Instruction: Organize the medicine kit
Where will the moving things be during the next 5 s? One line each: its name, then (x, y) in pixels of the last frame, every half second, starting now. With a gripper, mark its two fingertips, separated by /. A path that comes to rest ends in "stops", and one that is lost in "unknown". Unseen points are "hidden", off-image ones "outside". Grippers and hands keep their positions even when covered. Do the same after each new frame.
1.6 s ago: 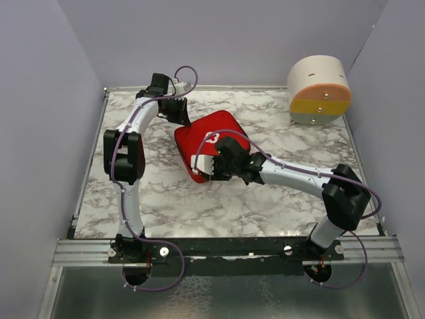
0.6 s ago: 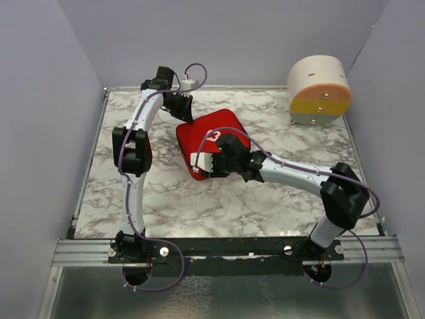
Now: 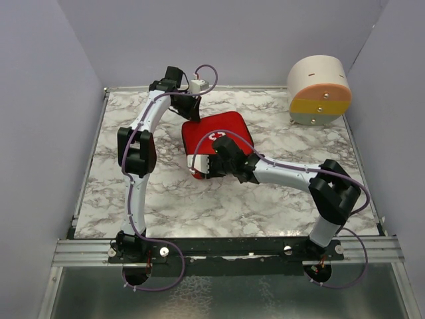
red first-aid pouch: (218, 144) (216, 139) (214, 136) (214, 135) (215, 135) (215, 135) (215, 135) (216, 136) (220, 141) (217, 143) (225, 144)
robot's left gripper: (199, 121)/(200, 122) (193, 114)/(203, 121) (151, 111)/(166, 116) (167, 148)/(177, 149) (176, 152)/(184, 152) (183, 154)/(188, 154) (185, 154)/(187, 154) (187, 155)/(187, 155) (182, 154)/(182, 154) (182, 153)/(182, 153) (192, 162)/(192, 162)
robot's right gripper: (207, 169)/(207, 163) (203, 163)/(203, 162) (191, 152)/(192, 151) (192, 151)/(193, 150) (192, 151)/(193, 150) (192, 151)/(193, 150) (192, 151)/(193, 150) (194, 152)/(195, 151) (200, 157)/(200, 156) (203, 160)/(204, 156) (202, 157)/(205, 152)

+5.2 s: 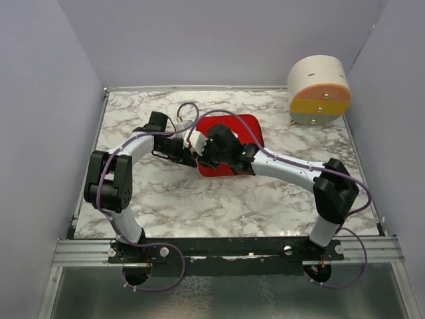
red first-aid pouch: (231, 145) (231, 145) (231, 145) (230, 144) (230, 142) (234, 143) (235, 144) (232, 146) (229, 152) (230, 155) (232, 157)
robot's left gripper: (196, 165)/(196, 165) (197, 165)/(197, 165) (197, 165)/(197, 165) (196, 163)/(196, 163) (196, 162)/(196, 163) (199, 142)/(199, 142) (203, 127)/(203, 127) (195, 125)/(195, 125) (191, 159)/(191, 159) (195, 169)/(195, 169) (194, 169)/(194, 169)
robot's right gripper: (200, 160)/(202, 154) (205, 170)/(207, 164) (204, 163)/(207, 157) (200, 162)/(202, 156) (199, 159)/(199, 158) (205, 160)/(205, 160) (212, 164)/(212, 163) (223, 189)/(224, 187) (202, 163)/(207, 155) (200, 168)/(205, 160) (203, 165)/(203, 164)

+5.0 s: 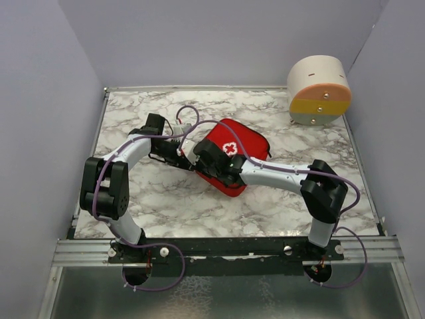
red first-aid pouch: (232, 157) (233, 154) (233, 152) (230, 152) (234, 158) (235, 160) (235, 160) (238, 161) (243, 162) (245, 163) (246, 163)
robot's left gripper: (194, 169)/(194, 169) (191, 154)/(191, 154) (192, 127)/(192, 127) (187, 134)/(188, 134) (195, 168)/(196, 168) (194, 172)/(194, 172) (194, 171)/(194, 171) (193, 170)/(193, 170) (193, 153)/(193, 153) (184, 133)/(185, 133) (181, 148)/(187, 151)
robot's right gripper: (203, 165)/(203, 165) (204, 165)/(204, 164) (204, 178)/(204, 178) (207, 180)/(209, 178) (198, 163)/(203, 156) (203, 175)/(208, 166) (201, 166)/(208, 155) (202, 162)/(202, 162) (208, 165)/(208, 164) (207, 174)/(214, 166) (215, 170)/(217, 168)

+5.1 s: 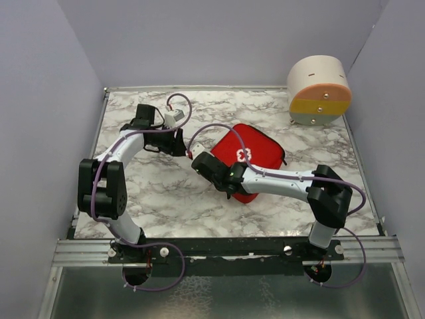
robot's left gripper: (183, 151)/(189, 154) (190, 165)/(195, 171) (204, 169)/(209, 175) (204, 167)/(208, 172) (202, 169)/(206, 173) (205, 171)/(209, 175) (208, 171)/(212, 174) (209, 168)/(211, 170) (211, 170)/(212, 170) (209, 168)/(212, 171) (212, 171)/(214, 172)

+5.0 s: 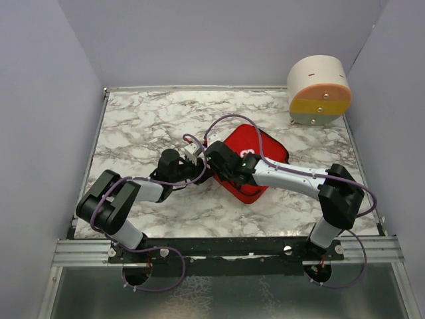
red first-aid pouch: (250, 163) (249, 163) (249, 164) (249, 165) (250, 168) (252, 172) (254, 172) (255, 172) (256, 169) (259, 166) (259, 166)
robot's left gripper: (212, 171)/(214, 172) (214, 169)/(215, 170) (208, 165)/(208, 165) (209, 157)/(209, 158) (211, 172)/(212, 172) (219, 187)/(219, 187) (219, 188)/(219, 188) (219, 188)/(219, 189) (217, 181)/(217, 181) (215, 159)/(215, 160) (224, 146)/(225, 146)
robot's right gripper: (220, 170)/(221, 170) (220, 170)/(221, 170) (219, 170)/(220, 170) (220, 167)/(221, 167) (220, 174)/(228, 169) (226, 177)/(235, 172) (226, 185)/(235, 178) (227, 188)/(237, 180) (229, 180)/(230, 179) (228, 173)/(229, 172) (226, 172)/(227, 171)

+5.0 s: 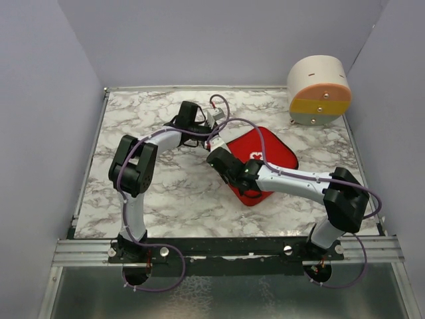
red first-aid pouch: (259, 166) (258, 169) (250, 170) (233, 169) (240, 178) (239, 176) (237, 170) (241, 169) (246, 169) (246, 171) (246, 173)
robot's left gripper: (224, 146)/(224, 146) (246, 132)/(246, 132) (232, 134)/(233, 134) (204, 150)/(204, 150) (204, 161)/(204, 162) (203, 163)/(203, 163) (200, 148)/(200, 148) (207, 139)/(207, 139) (215, 137)/(215, 138) (219, 135)/(219, 135) (213, 146)/(213, 146)
robot's right gripper: (226, 172)/(227, 171) (225, 178)/(226, 178) (215, 192)/(225, 181) (194, 180)/(208, 165) (206, 180)/(219, 169) (215, 177)/(216, 176) (212, 173)/(213, 172) (212, 168)/(213, 167) (217, 168)/(218, 167) (216, 168)/(217, 167) (212, 177)/(213, 176)

